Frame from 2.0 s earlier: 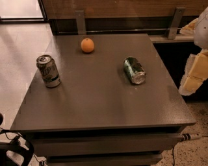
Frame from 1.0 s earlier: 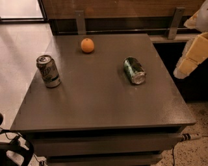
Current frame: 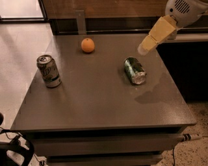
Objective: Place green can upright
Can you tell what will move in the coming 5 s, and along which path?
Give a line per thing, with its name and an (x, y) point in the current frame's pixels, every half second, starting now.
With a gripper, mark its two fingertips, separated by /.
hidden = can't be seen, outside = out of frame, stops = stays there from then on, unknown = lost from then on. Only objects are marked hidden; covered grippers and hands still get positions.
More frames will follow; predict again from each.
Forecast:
robot gripper: (142, 51)/(176, 31) (131, 50)/(171, 40) (122, 53)/(169, 51) (117, 56)/(164, 56) (115, 56)/(160, 55) (111, 59)/(154, 57) (107, 63)/(148, 59) (109, 66)/(149, 62) (112, 68)/(151, 64) (117, 71)/(146, 67) (126, 71)/(145, 66)

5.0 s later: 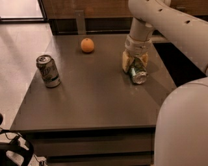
green can: (137, 70) (134, 70) (133, 66) (136, 60) (136, 57) (137, 55) (141, 50) (146, 48) (148, 46) (149, 45) (149, 40)
robot gripper: (126, 71)/(145, 66) (123, 70)/(142, 65) (123, 67)/(140, 62) (125, 59)/(142, 54) (126, 54)/(142, 50) (128, 50)/(141, 46) (132, 44)/(143, 40) (137, 41)/(146, 36) (139, 40)/(147, 35) (140, 38)/(148, 33) (139, 34)/(148, 29)

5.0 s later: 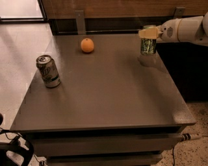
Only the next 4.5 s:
green can: (149, 40) (151, 38) (151, 41) (149, 46) (147, 50) (144, 56) (141, 62) (140, 64) stops
robot gripper: (139, 34)/(148, 29) (142, 32)/(150, 26) (143, 35)/(151, 29) (141, 40)/(150, 33) (138, 46)/(148, 37) (135, 53)/(145, 43) (133, 59)/(143, 48) (132, 61)/(143, 50) (131, 61)/(142, 51) (130, 62)/(142, 51)

